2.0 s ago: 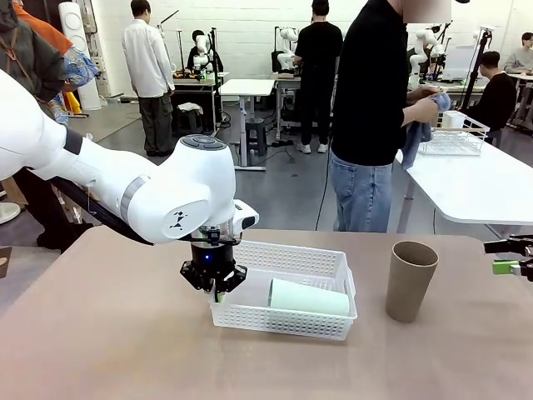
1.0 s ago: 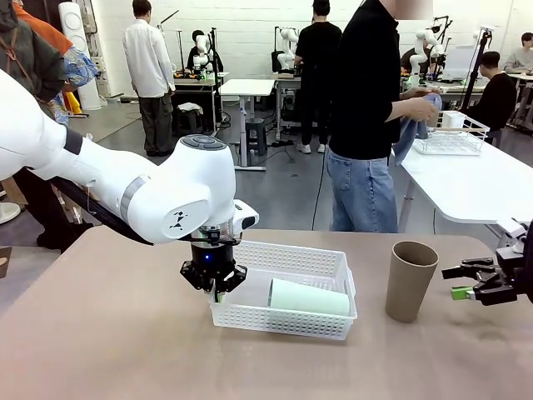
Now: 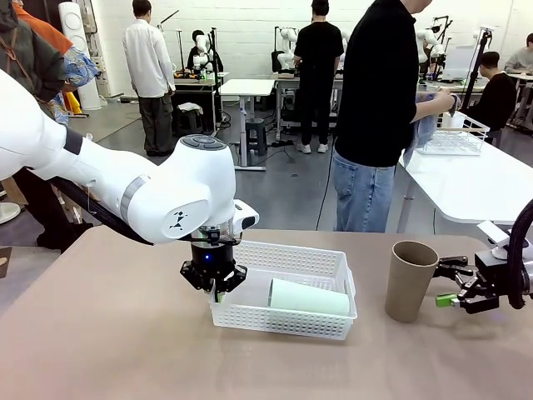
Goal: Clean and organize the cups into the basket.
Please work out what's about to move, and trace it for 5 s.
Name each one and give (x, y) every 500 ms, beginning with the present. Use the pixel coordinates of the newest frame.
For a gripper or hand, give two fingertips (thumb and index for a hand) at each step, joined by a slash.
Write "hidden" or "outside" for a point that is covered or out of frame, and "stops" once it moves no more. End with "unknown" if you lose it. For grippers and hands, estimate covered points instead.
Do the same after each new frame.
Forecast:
brown cup: (411, 281) (409, 282) (407, 283) (404, 284) (403, 283) (402, 282) (415, 235) (427, 188) (430, 179) (358, 173) (332, 189)
blue cloth: (426, 127) (430, 127) (436, 124) (447, 119) (456, 116) (463, 114) (460, 107) (458, 101) (456, 100) (451, 112) (449, 118)
hand on the left: (449, 93)/(455, 100) (445, 96)/(448, 102) (444, 95)/(447, 98) (449, 88)/(454, 86) (448, 87)/(454, 89) (446, 87)/(453, 96) (448, 87)/(457, 94) (451, 87)/(461, 91) (446, 82)/(454, 92) outside outside
robot's right gripper: (421, 278)/(435, 302) (411, 281)/(426, 306) (390, 290)/(408, 315) (382, 294)/(399, 319) (383, 306)/(386, 311) (381, 293)/(394, 312) (401, 221)/(409, 233) (405, 200)/(412, 213) (405, 199)/(413, 212) (363, 183)/(366, 202) (343, 227)/(347, 244)

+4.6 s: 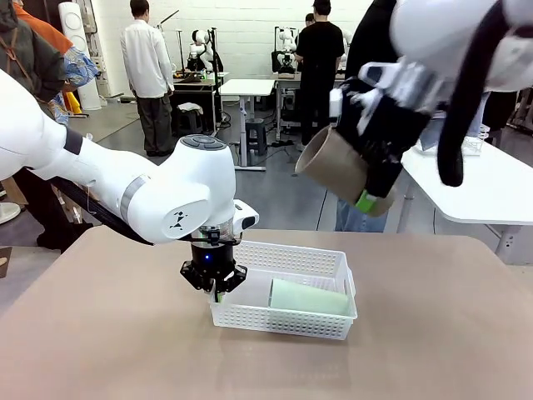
brown cup: (344, 172) (329, 194) (315, 216) (300, 238) (308, 253) (309, 262) (304, 270) (299, 276) stops
blue cloth: (450, 115) (448, 118) (447, 122) (446, 125) (450, 112) (452, 112) (452, 112) (451, 114) (448, 119) (446, 125) (444, 132)
hand on the left: outside outside outside outside outside (446, 86)/(455, 86) (445, 85)/(454, 84) outside outside outside (464, 92)/(469, 102)
robot's right gripper: (358, 188)/(361, 207) (338, 231)/(342, 248) (319, 241)/(323, 257) (311, 251)/(315, 267) (316, 266)/(322, 282) (317, 277)/(324, 292) (315, 275)/(324, 293) (312, 269)/(321, 288) (329, 209)/(338, 229) (453, 171)/(477, 191) (461, 224)/(478, 251)

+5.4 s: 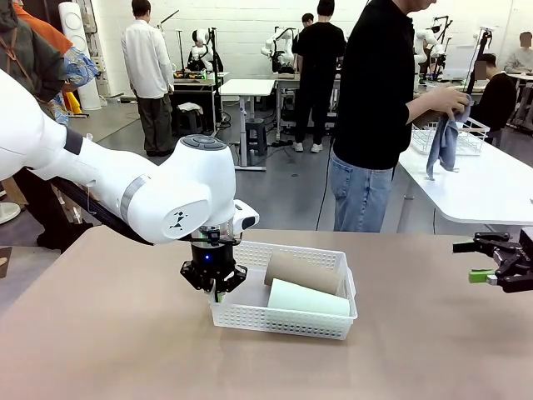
brown cup: (429, 115) (435, 132) (406, 217) (406, 279) (403, 278) stops
blue cloth: (446, 136) (433, 142) (438, 140) (438, 141) (435, 138) (426, 134) (417, 131) (415, 131) (425, 133) (437, 147) (459, 140)
hand on the left: (462, 95)/(467, 105) (461, 113)/(468, 124) (395, 202)/(416, 212) (399, 252)/(426, 250) (432, 197)/(450, 193) (440, 112)/(446, 119) (429, 106)/(434, 112) (429, 105)/(433, 110) (438, 104)/(443, 110) (465, 102)/(470, 107) (494, 82)/(500, 88)
hand on the right: outside (442, 103)/(453, 105) (446, 114)/(455, 119) (445, 113)/(453, 118) (441, 109)/(449, 113) (433, 102)/(441, 100) (425, 99)/(432, 98) (423, 99)/(431, 97) (431, 101)/(438, 100) (445, 102)/(454, 101) (451, 97)/(460, 96)
robot's right gripper: (453, 248)/(467, 274) (454, 247)/(468, 273) (454, 247)/(468, 273) (454, 247)/(468, 273) (454, 247)/(468, 273) (429, 272)/(442, 295) (423, 279)/(435, 301) (404, 284)/(418, 306) (391, 287)/(406, 309) (379, 287)/(395, 309) (379, 297)/(382, 301)

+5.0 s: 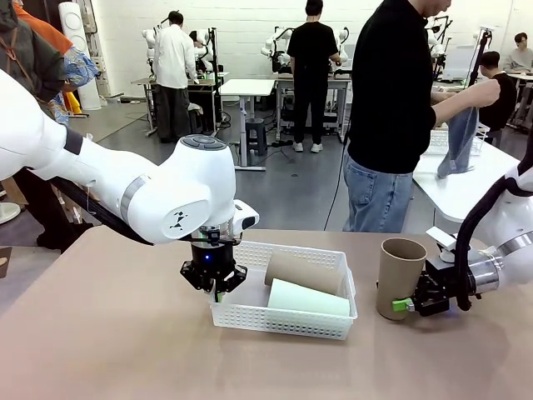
brown cup: (400, 278) (401, 276) (423, 203) (433, 174) (423, 175) (365, 192) (315, 240) (307, 247) (308, 247) (310, 251) (313, 261)
blue cloth: (459, 140) (479, 137) (487, 132) hidden hidden (475, 182) stops
hand on the left: (494, 82)/(500, 88) (522, 93)/(527, 100) (504, 118)/(511, 127) outside outside (497, 180)/(502, 192) (473, 171)/(478, 179) (466, 168)/(471, 175) (481, 167)/(488, 173) (470, 179)/(477, 185) (431, 197)/(429, 203)
hand on the right: (451, 97)/(460, 96) (473, 97)/(481, 93) (454, 107)/(462, 103) outside outside outside outside (449, 154)/(457, 157) (466, 152)/(477, 153) outside outside
robot's right gripper: (379, 297)/(382, 301) (378, 288)/(392, 307) (392, 220)/(409, 238) (399, 192)/(415, 209) (399, 191)/(416, 209) (345, 210)/(356, 228) (325, 261)/(332, 276) (318, 265)/(324, 278) (318, 264)/(324, 278) (318, 267)/(322, 281) (324, 276)/(329, 291)

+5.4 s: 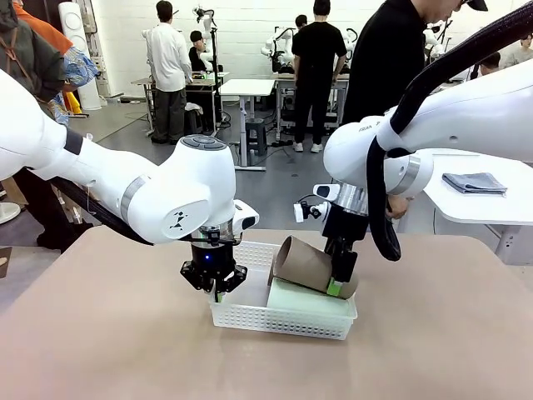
hand on the left: (399, 212)/(391, 217) (398, 208)/(391, 215) (398, 205)/(390, 212) (399, 205)/(389, 212) (404, 211)/(393, 216) (411, 217)/(399, 223) (414, 218)/(401, 223) (414, 217)/(401, 223) (414, 217)/(401, 222) (413, 217)/(400, 222) (410, 217)/(396, 221)
robot's right gripper: (325, 280)/(331, 296) (324, 279)/(331, 297) (334, 240)/(340, 258) (414, 191)/(433, 211) (424, 226)/(446, 243) (427, 218)/(449, 236) (427, 218)/(449, 236) (427, 218)/(449, 236) (445, 209)/(455, 213) (473, 244)/(466, 224) (531, 261)/outside

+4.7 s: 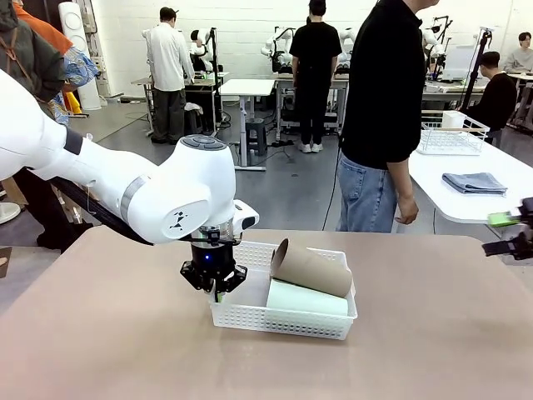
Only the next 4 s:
white plastic basket: (284, 290) (284, 290) (284, 290) (284, 290) (228, 282) (133, 272) (106, 284) (100, 283) (100, 283)
mint green cup: (306, 302) (306, 302) (306, 302) (306, 302) (250, 296) (152, 287) (124, 296) (119, 293) (119, 293)
brown cup: (304, 274) (304, 274) (304, 274) (304, 274) (290, 272) hidden hidden hidden hidden
brown cup: (311, 268) (311, 268) (311, 268) (311, 268) (258, 262) (167, 253) (137, 262) (131, 260) (131, 260)
robot's left gripper: (218, 302)/(216, 302) (218, 302)/(216, 302) (218, 302)/(216, 302) (218, 302)/(216, 302) (156, 288)/(154, 288) (68, 280)/(66, 280) (35, 300)/(33, 300) stops
robot's right gripper: (487, 251)/(492, 222) outside outside outside stops

